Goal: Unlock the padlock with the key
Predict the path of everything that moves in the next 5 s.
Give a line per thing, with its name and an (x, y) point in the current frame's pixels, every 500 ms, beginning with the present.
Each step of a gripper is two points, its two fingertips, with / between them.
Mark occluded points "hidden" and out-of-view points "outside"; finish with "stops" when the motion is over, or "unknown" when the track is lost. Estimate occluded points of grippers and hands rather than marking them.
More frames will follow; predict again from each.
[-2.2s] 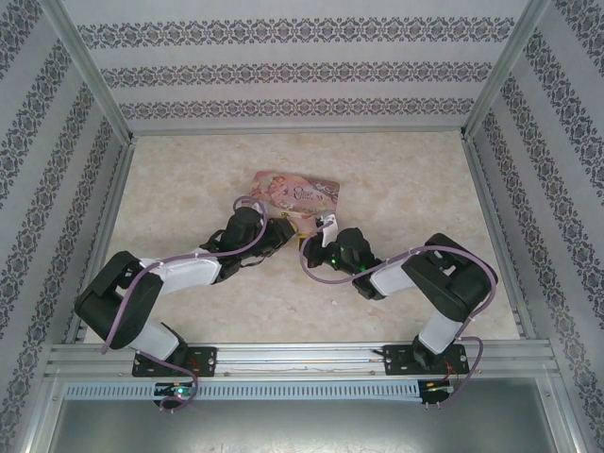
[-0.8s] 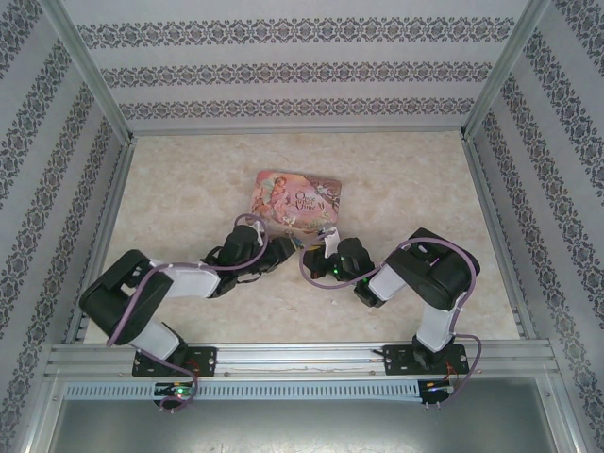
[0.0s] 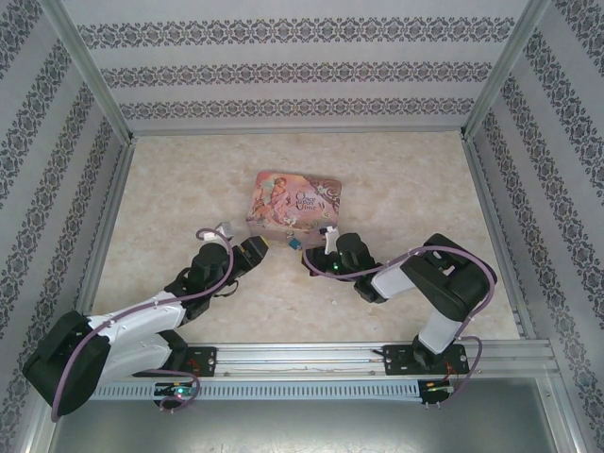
small silver key: (299, 250) (297, 249) (297, 249) (297, 249) (297, 249) (296, 249) hidden hidden hidden hidden (289, 243)
robot's left gripper: (256, 248)/(266, 241) (260, 246)/(268, 238) (267, 249)/(274, 241) (274, 247)/(280, 239) (279, 247)/(285, 239) (285, 247)/(289, 238) (289, 243)/(291, 238) (289, 236)/(290, 234) (285, 237)/(286, 235) stops
robot's right gripper: (300, 253)/(300, 253) (297, 253)/(297, 253) (298, 254)/(298, 254) (297, 253)/(297, 253) (297, 253)/(297, 253) (295, 253)/(295, 253) (294, 253)/(294, 253) (292, 249)/(295, 249) (305, 242)/(314, 239) (308, 260)/(317, 249) (311, 267)/(321, 243)

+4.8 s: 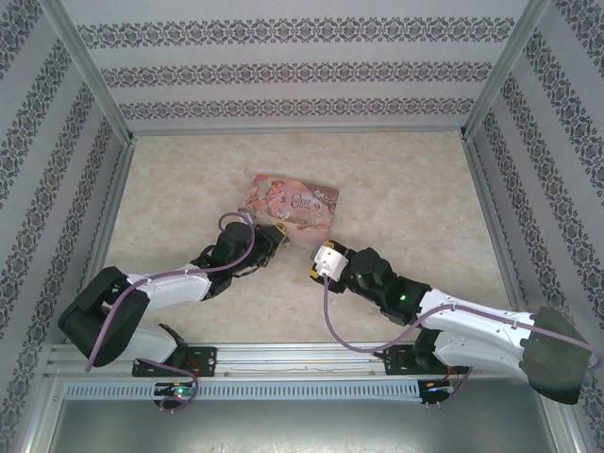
pink illustrated tin box: (289, 210) (289, 210) (289, 211) (288, 212) (288, 212) (288, 212) (288, 212) (288, 211) (291, 213) (296, 215) (300, 218)
small blue padlock: (284, 238) (284, 238) (284, 239) (283, 238) (283, 238) (282, 238) (282, 236) (282, 236) (287, 241) (294, 248) (296, 253)
small silver key: (289, 243) (289, 243) (289, 244) hidden hidden hidden hidden hidden (293, 248) (300, 255) (302, 260)
robot's left gripper: (283, 236)/(284, 234) (284, 235)/(285, 234) (285, 238)/(286, 236) (285, 238)/(285, 236) (284, 239)/(285, 237) (284, 239)/(285, 236) (284, 238)/(284, 236) (284, 237)/(285, 235) (290, 242)/(290, 240) (294, 250)/(295, 248) (295, 255)/(296, 253)
robot's right gripper: (312, 265)/(321, 248) (308, 270)/(316, 243) (295, 261)/(299, 243) (293, 255)/(296, 243) (290, 250)/(292, 241) (289, 247)/(290, 243) (289, 245)/(289, 245) (289, 245)/(289, 245) (295, 250)/(295, 250) (299, 259)/(299, 259) (302, 264)/(302, 264)

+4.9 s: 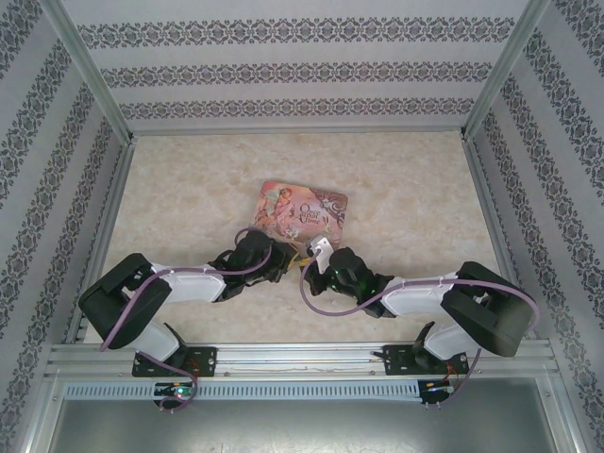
pink illustrated tin box: (300, 218) (301, 219) (306, 220) (317, 216) (320, 216) stops
small blue padlock: (295, 253) (300, 253) (309, 251) (327, 247) (331, 251) (330, 255) (328, 255) (323, 254) (318, 251) stops
small silver key: (301, 260) (305, 260) (316, 256) (334, 253) (336, 259) (333, 263) (330, 264) (321, 261) (311, 256) stops
robot's left gripper: (295, 255)/(296, 253) (278, 254)/(283, 247) (243, 230)/(253, 222) (238, 219)/(252, 214) (232, 224)/(249, 218) (232, 225)/(249, 218) (232, 224)/(249, 218) (229, 224)/(246, 218) (230, 225)/(248, 218) (244, 228)/(263, 222) (250, 229)/(266, 219)
robot's right gripper: (301, 264)/(301, 264) (304, 263)/(304, 263) (314, 257)/(314, 257) (335, 254)/(335, 254) (335, 261)/(335, 261) (333, 268)/(333, 268) (328, 269)/(328, 269) (326, 268)/(328, 269) (324, 264)/(330, 267) (325, 249)/(344, 252) (322, 252)/(341, 251)

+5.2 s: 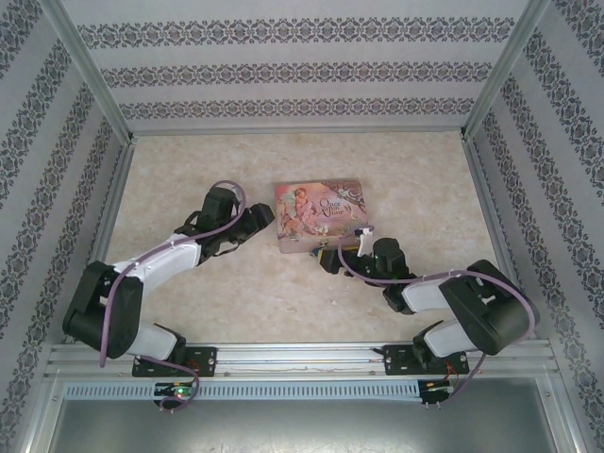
pink illustrated tin box: (322, 215) (321, 215) (318, 213) (316, 212) (315, 213) (313, 214) (310, 214) (308, 214) (303, 214) (300, 213) (296, 211)
small blue padlock: (318, 251) (319, 250) (317, 249) hidden hidden (314, 250) (313, 251) (314, 250) (318, 248) (317, 246) (316, 238)
robot's left gripper: (257, 226)/(272, 216) (269, 229)/(281, 219) (270, 230)/(282, 220) (270, 232)/(282, 222) (270, 233)/(282, 223) (268, 235)/(281, 225) (269, 238)/(281, 228) (268, 242)/(280, 232) stops
robot's right gripper: (321, 251)/(339, 250) (318, 249)/(334, 248) (314, 246)/(328, 246) (308, 244)/(320, 242) (309, 247)/(318, 244) (313, 248)/(316, 246) (316, 246)/(316, 246) (318, 245)/(318, 245) (323, 243)/(323, 243) (322, 241)/(322, 241) (319, 229)/(319, 229)

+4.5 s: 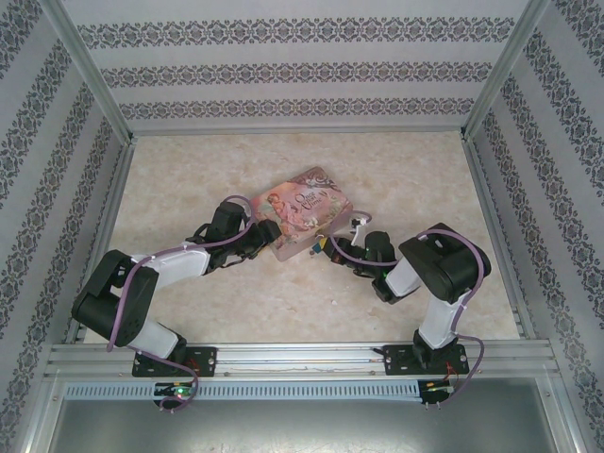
pink illustrated tin box: (300, 213) (296, 211) (293, 210) (293, 212) (291, 213) stops
small blue padlock: (317, 246) (316, 238) (317, 232) (323, 230) (332, 227) (338, 229) (342, 241) (346, 259) (346, 276) (343, 285) (338, 291)
small silver key: (312, 253) (311, 246) (312, 240) (319, 237) (327, 234) (334, 236) (340, 250) (344, 269) (345, 286) (342, 295) (338, 301)
robot's left gripper: (268, 244)/(280, 234) (268, 244)/(280, 234) (266, 246)/(278, 237) (266, 246)/(278, 237) (260, 248)/(274, 238) (247, 236)/(264, 228) (214, 228)/(239, 220) (199, 234)/(229, 227) (197, 230)/(230, 227) (195, 227)/(229, 224) (191, 226)/(225, 223)
robot's right gripper: (322, 240)/(322, 240) (319, 229)/(319, 229) (323, 227)/(323, 227) (328, 223)/(328, 223) (339, 217)/(339, 217) (343, 223)/(343, 223) (344, 232)/(344, 232) (348, 253)/(348, 253) (347, 270)/(347, 270) (344, 279)/(344, 279) (340, 286)/(340, 286)

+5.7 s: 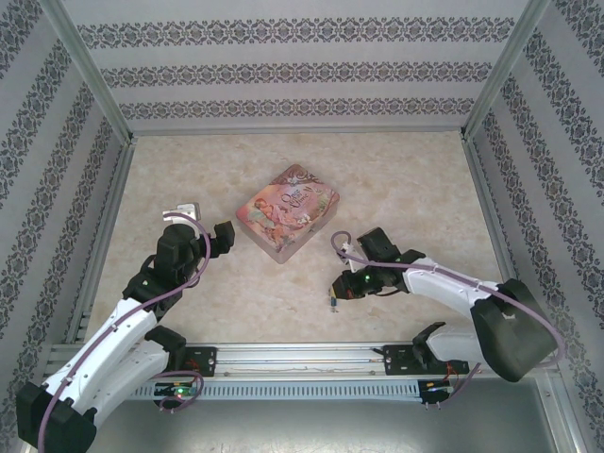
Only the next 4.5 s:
robot's left gripper: (191, 226)/(225, 223) (190, 226)/(225, 223) (187, 224)/(221, 220) (186, 225)/(221, 221) (184, 225)/(219, 221) (176, 226)/(211, 219) (169, 226)/(205, 218) (164, 233)/(200, 224) (161, 236)/(197, 227) (158, 233)/(195, 226)
robot's right gripper: (333, 294)/(333, 294) (331, 296)/(331, 296) (327, 293)/(327, 293) (328, 293)/(329, 293) (330, 283)/(340, 282) (347, 252)/(367, 250) (379, 221)/(410, 223) (392, 222)/(424, 225) (393, 211)/(425, 211) (389, 209)/(420, 209)

